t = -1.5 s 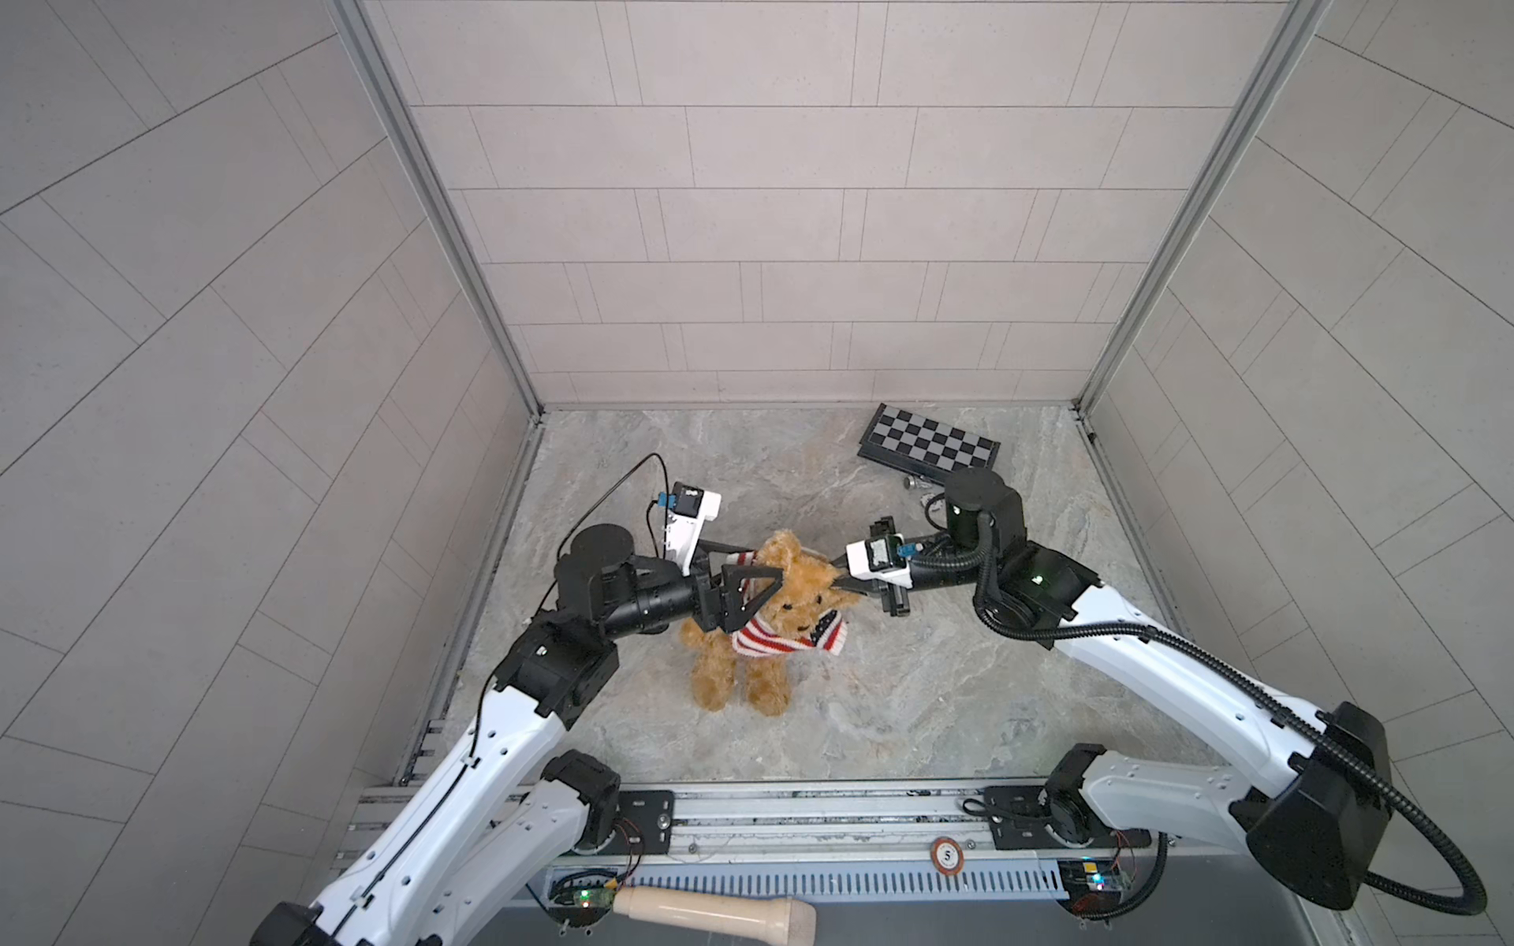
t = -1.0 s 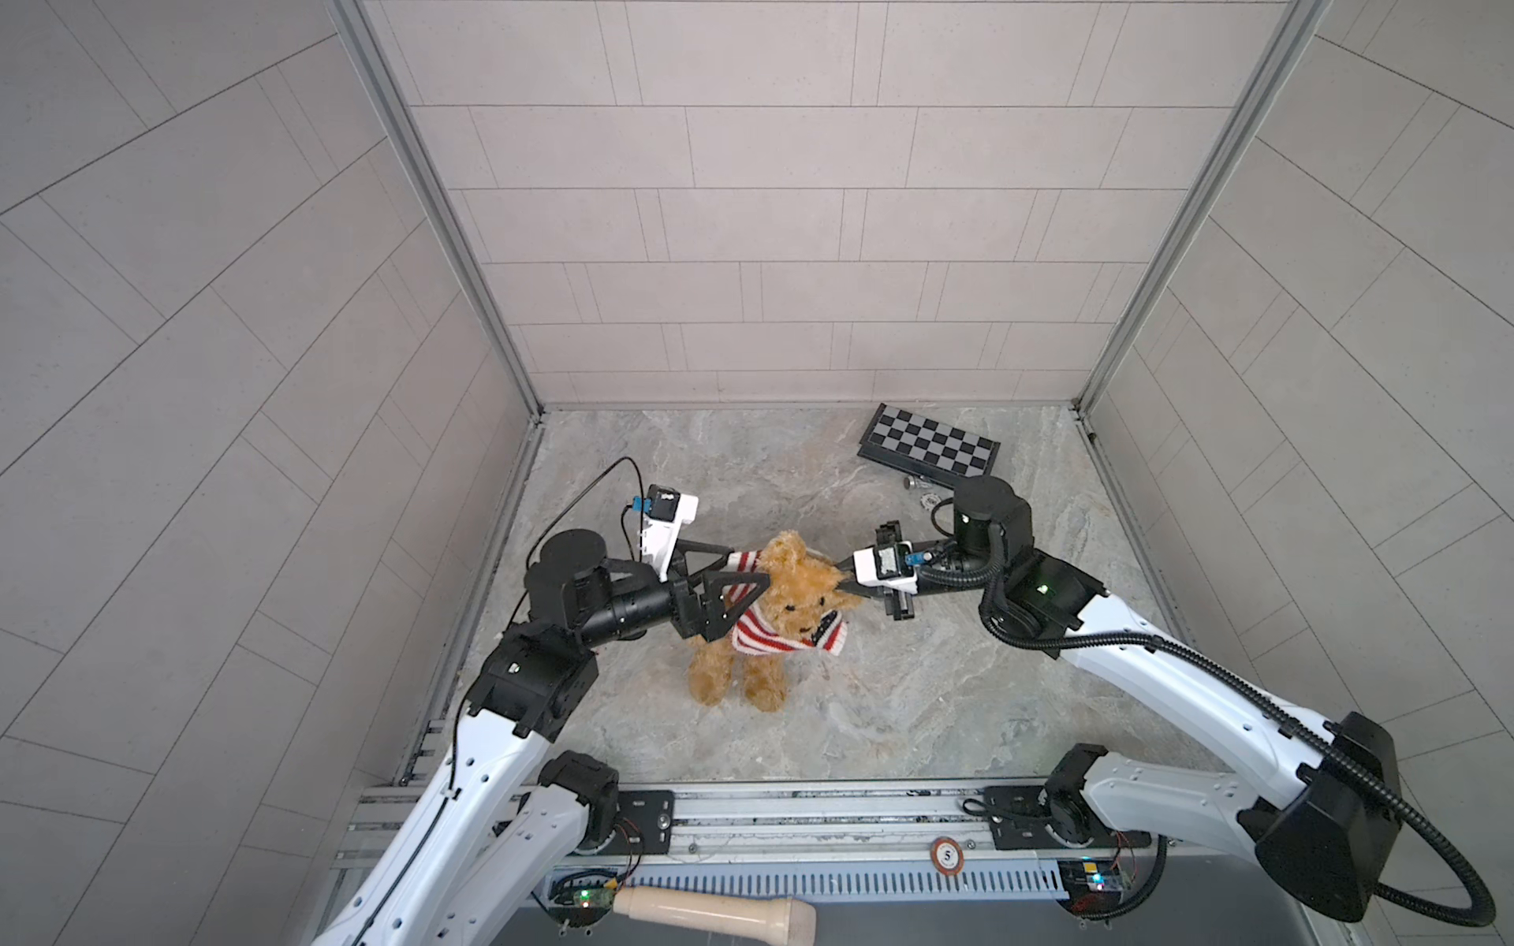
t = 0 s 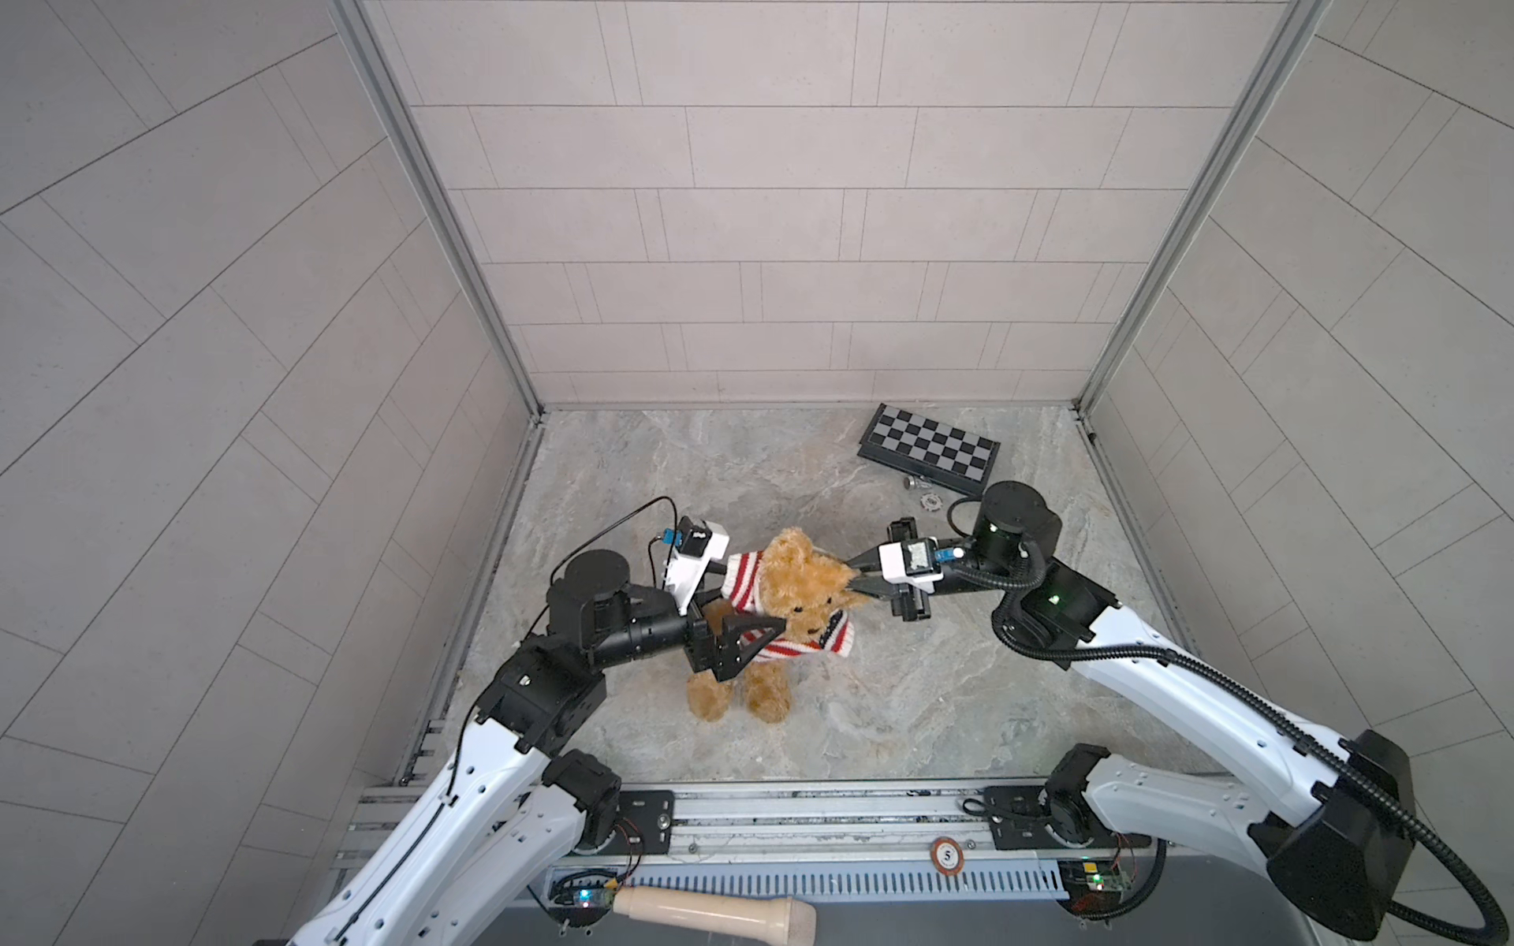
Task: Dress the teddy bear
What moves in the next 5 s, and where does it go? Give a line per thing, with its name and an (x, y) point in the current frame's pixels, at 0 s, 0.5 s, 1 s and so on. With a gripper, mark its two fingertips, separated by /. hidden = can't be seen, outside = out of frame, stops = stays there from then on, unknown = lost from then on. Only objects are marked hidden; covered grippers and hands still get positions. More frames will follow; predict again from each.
brown teddy bear: (778, 615) (778, 602) (778, 590) (778, 577) (759, 564) (743, 553) (742, 552) (741, 551) (749, 563) (755, 587) (755, 592)
red and white striped sweater: (778, 613) (771, 594) (764, 575) (757, 556) (750, 539) (746, 525) (749, 524) (752, 523) (762, 544) (774, 570) (772, 573)
left gripper: (788, 622)/(759, 605) (777, 609)/(753, 595) (766, 595)/(747, 585) (755, 582)/(740, 575) (739, 574)/(727, 567) (727, 567)/(717, 560) (729, 565)/(718, 558) (731, 563)/(719, 556) (744, 574)/(725, 564) (733, 570)/(684, 546) (749, 565)/(728, 553)
right gripper: (847, 587)/(845, 563) (844, 583)/(841, 553) (841, 579)/(837, 542) (837, 575)/(833, 532) (809, 559)/(813, 508) (785, 547)/(797, 491) (782, 549)/(795, 497) (779, 551)/(793, 503) (793, 569)/(810, 535) (809, 589)/(828, 568) (804, 602)/(821, 576)

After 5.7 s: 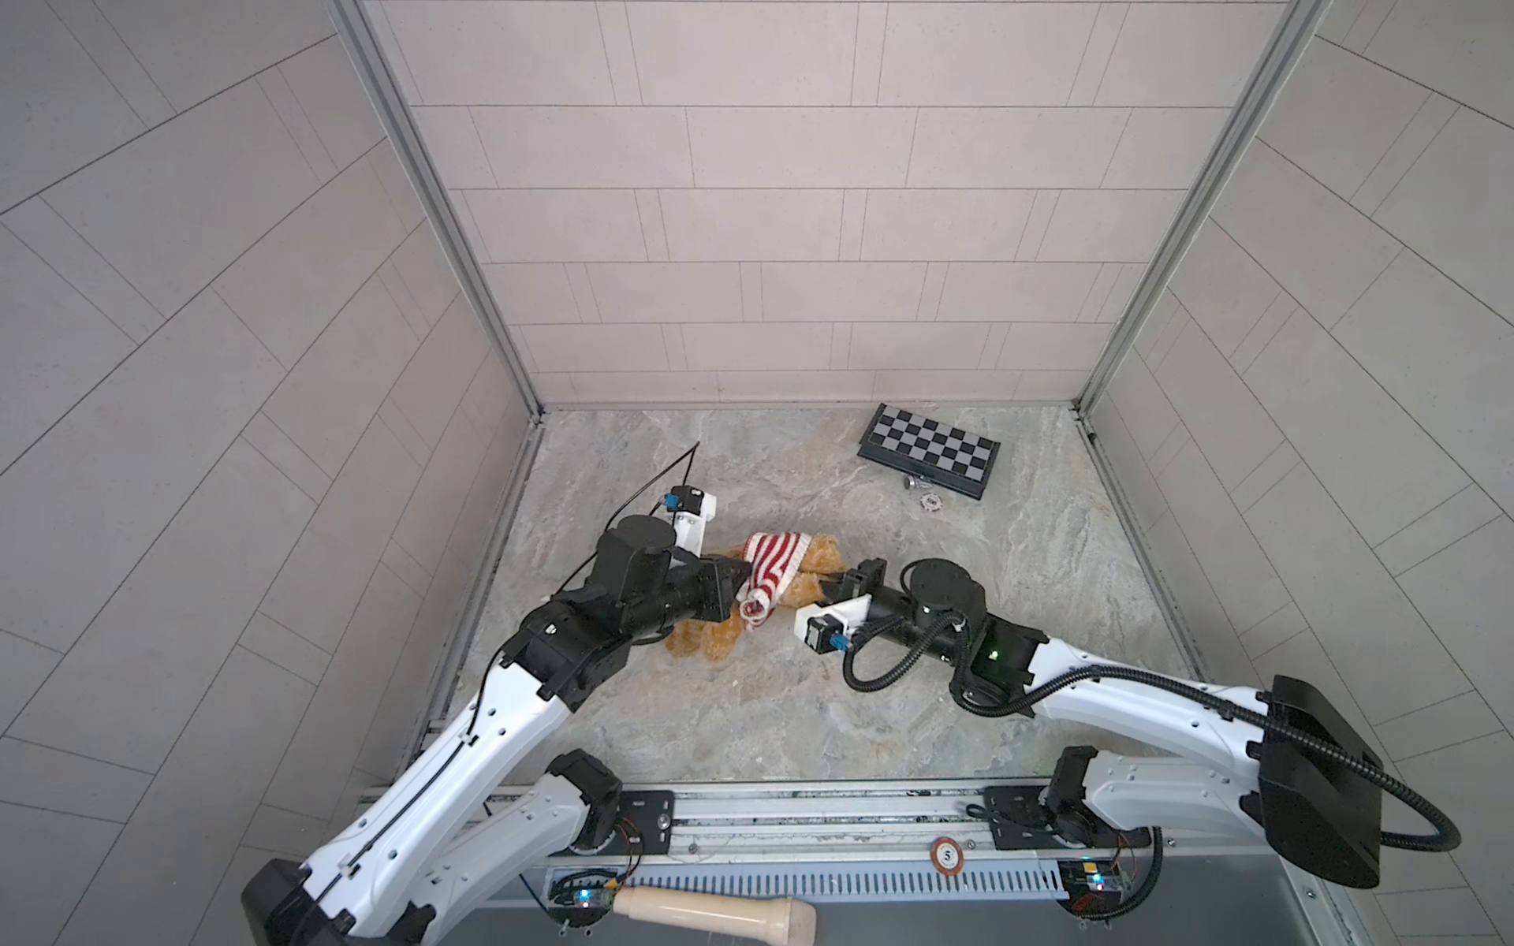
brown teddy bear: (759, 589) (762, 589) (767, 570) (772, 561) (778, 557) (783, 553) (790, 556) (792, 549) (788, 492) (772, 549) (756, 606)
red and white striped sweater: (774, 572) (774, 570) (763, 563) (763, 560) (770, 558) (776, 556) (781, 563) (783, 561) (766, 492) (752, 559) (738, 625)
left gripper: (755, 568)/(745, 561) (762, 568)/(750, 561) (740, 574)/(731, 567) (734, 581)/(728, 575) (740, 588)/(735, 583) (745, 596)/(742, 590) (745, 603)/(743, 598) (748, 596)/(745, 591) (738, 594)/(714, 587) (769, 588)/(743, 575) (800, 583)/(773, 563)
right gripper: (802, 608)/(818, 579) (802, 608)/(818, 579) (810, 589)/(829, 566) (816, 569)/(834, 548) (820, 548)/(837, 528) (824, 526)/(839, 507) (833, 516)/(845, 499) (840, 511)/(852, 492) (840, 506)/(849, 490) (831, 533)/(837, 513) (823, 560)/(826, 537)

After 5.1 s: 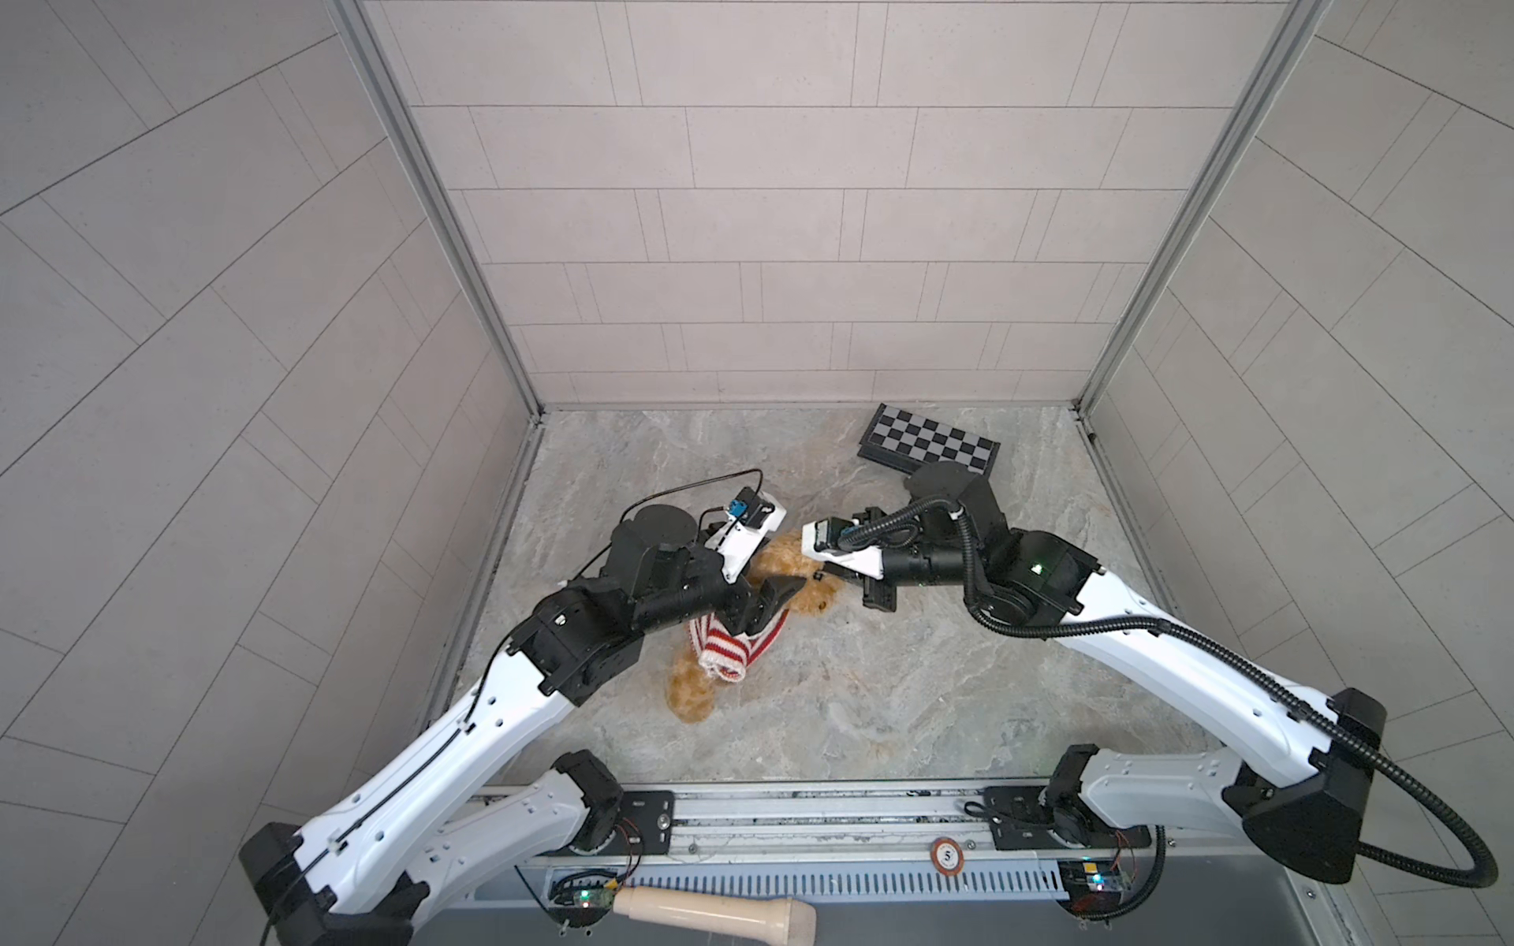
brown teddy bear: (752, 617) (754, 613) (760, 612) (773, 618) (786, 622) (802, 620) (804, 620) (818, 627) (821, 627) (812, 626) (805, 620)
red and white striped sweater: (736, 639) (734, 644) (736, 653) (742, 666) (752, 674) (774, 662) (795, 646) (803, 645) (807, 641) (796, 643) (792, 640)
left gripper: (807, 582)/(778, 561) (789, 577)/(768, 561) (779, 580)/(761, 561) (781, 593)/(759, 564) (781, 605)/(752, 560) (774, 613)/(726, 534) (800, 620)/(769, 549) (806, 611)/(788, 566) (798, 601)/(787, 580) (779, 594)/(772, 583) (760, 597)/(753, 587)
right gripper: (821, 565)/(823, 542) (821, 576)/(825, 533) (828, 585)/(834, 535) (846, 592)/(856, 553) (861, 597)/(872, 567) (861, 591)/(868, 565) (837, 594)/(842, 575) (835, 598)/(840, 579) (834, 598)/(839, 576) (827, 597)/(835, 562) (824, 589)/(831, 559)

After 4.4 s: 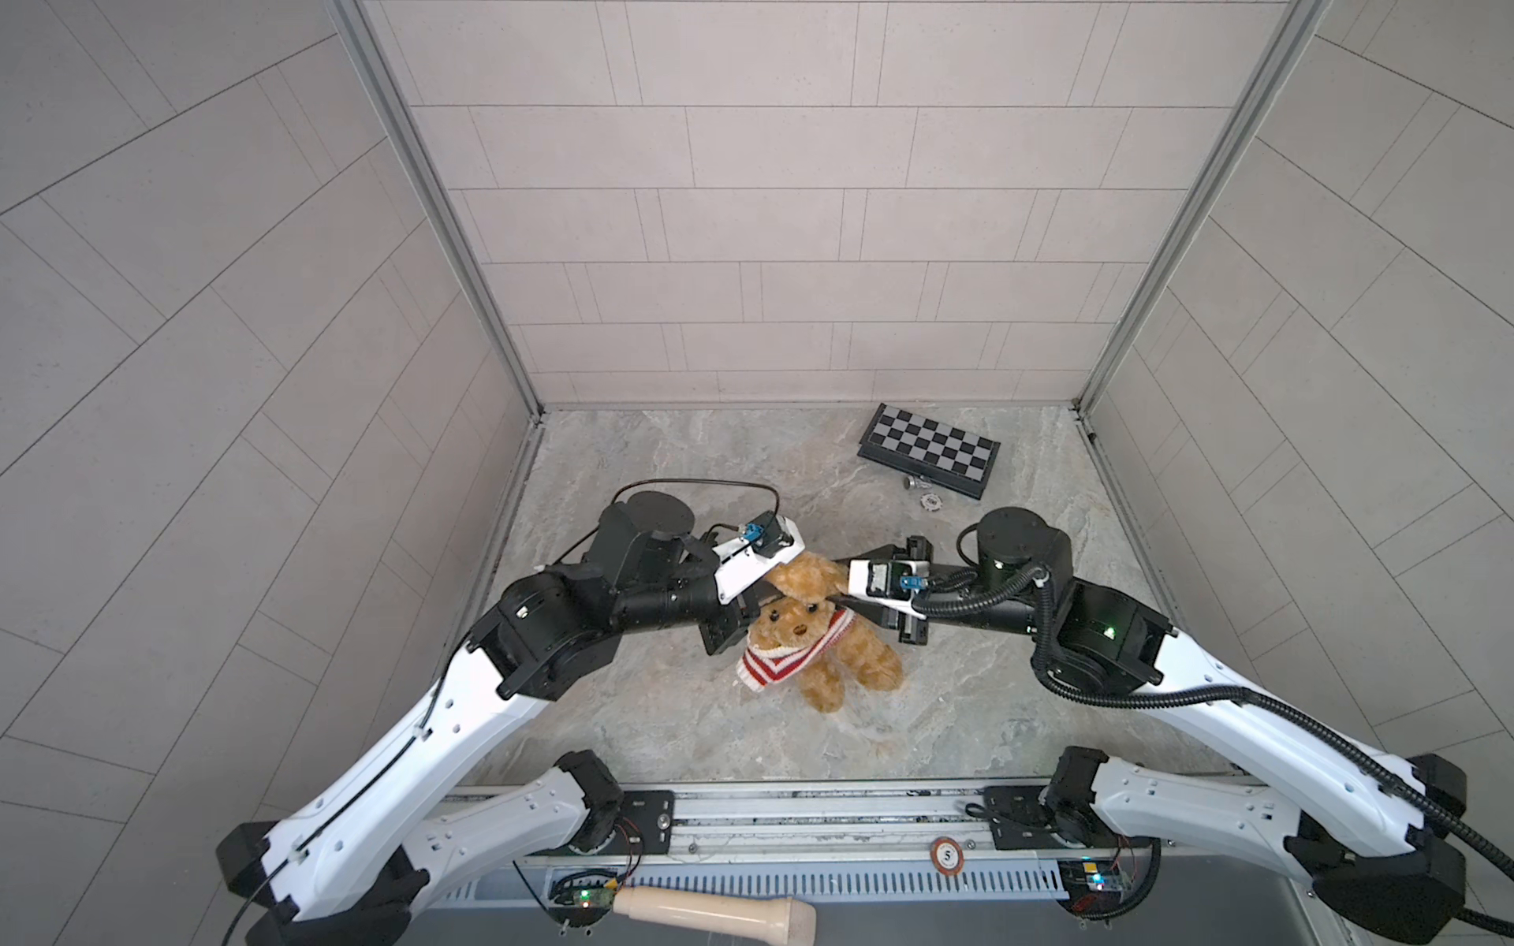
brown teddy bear: (814, 627) (806, 621) (797, 606) (789, 588) (785, 584) (785, 584) (802, 587) (801, 591) (799, 592) (794, 587) (766, 523)
red and white striped sweater: (797, 643) (793, 640) (789, 626) (786, 606) (783, 603) (790, 598) (818, 582) (820, 585) (818, 588) (812, 586) (783, 530)
left gripper: (783, 594)/(776, 582) (764, 597)/(757, 586) (750, 590)/(743, 582) (748, 576)/(740, 571) (748, 572)/(740, 568) (748, 575)/(740, 570) (752, 591)/(745, 587) (747, 598)/(740, 594) (744, 599)/(737, 594) (736, 591)/(729, 587) (722, 520)/(714, 518)
right gripper: (828, 598)/(835, 563) (825, 591)/(832, 560) (823, 584)/(829, 561) (818, 578)/(824, 564) (804, 575)/(814, 561) (821, 558)/(826, 551) (854, 539)/(859, 532) (861, 543)/(863, 533) (859, 549)/(865, 539) (858, 564)/(869, 547) (849, 575)/(861, 549)

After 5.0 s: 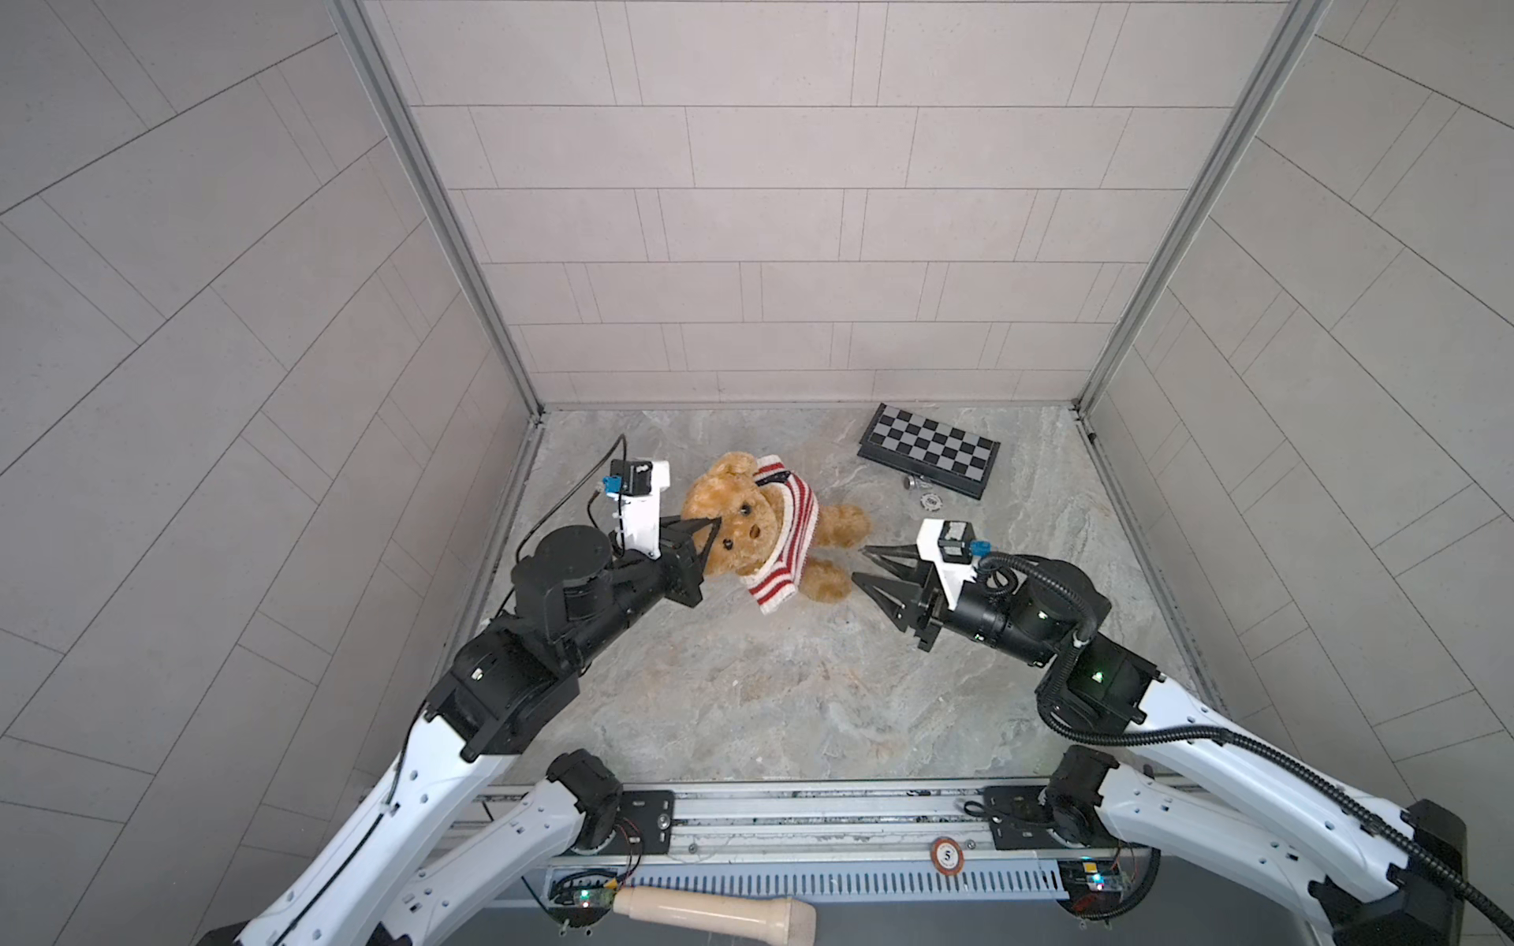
brown teddy bear: (766, 523) (771, 516) (776, 509) (778, 503) (776, 501) (774, 499) (769, 494) (771, 492) (778, 500) (782, 511) (785, 518)
red and white striped sweater: (783, 530) (790, 522) (797, 514) (799, 507) (797, 501) (795, 494) (792, 485) (792, 482) (798, 499) (798, 520) (796, 531)
left gripper: (722, 520)/(714, 518) (725, 511)/(717, 510) (729, 503)/(720, 502) (734, 499)/(725, 499) (738, 499)/(729, 499) (743, 501)/(733, 499) (743, 494)/(733, 494) (743, 494)/(733, 494) (741, 497)/(732, 495) (746, 502)/(737, 500) (753, 503)/(745, 501)
right gripper: (849, 575)/(861, 549) (827, 579)/(844, 555) (804, 583)/(828, 561) (792, 581)/(815, 559) (792, 577)/(811, 553) (783, 568)/(802, 549) (778, 556)/(800, 537) (788, 558)/(807, 542) (800, 567)/(815, 549) (796, 577)/(810, 557) (788, 577)/(800, 560)

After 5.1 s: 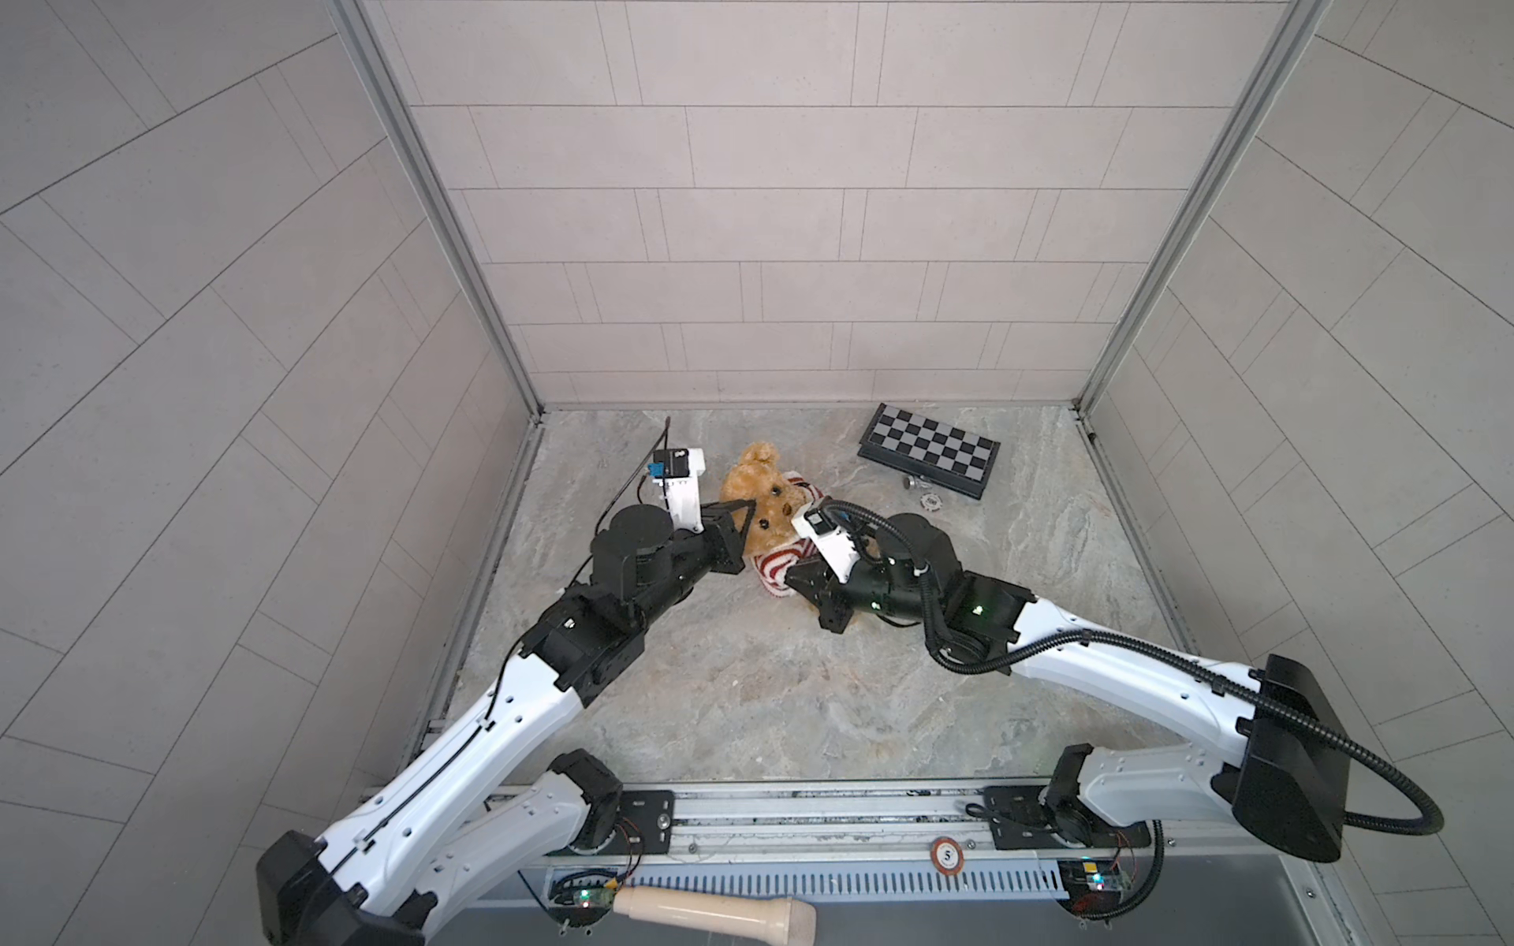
brown teddy bear: (785, 520) (792, 518) (797, 510) (793, 504) (796, 502) (800, 499) (804, 497) (813, 495) (814, 502) (804, 508) (796, 513)
red and white striped sweater: (795, 534) (796, 531) (801, 520) (796, 508) (795, 507) (795, 508) (795, 508) (797, 500) (797, 507) (789, 507) (782, 509)
left gripper: (755, 504)/(748, 501) (761, 504)/(752, 501) (768, 504)/(759, 501) (771, 498)/(761, 495) (774, 495)/(762, 493) (777, 494)/(762, 491) (780, 492)/(762, 490) (779, 523)/(766, 520) (786, 521)/(777, 515) (769, 515)/(761, 509) (753, 511)/(746, 506)
right gripper: (785, 577)/(797, 561) (788, 576)/(800, 559) (790, 571)/(802, 554) (786, 562)/(798, 547) (794, 550)/(804, 537) (803, 537)/(812, 526) (813, 524)/(820, 515) (810, 508)/(821, 499) (807, 512)/(819, 501) stops

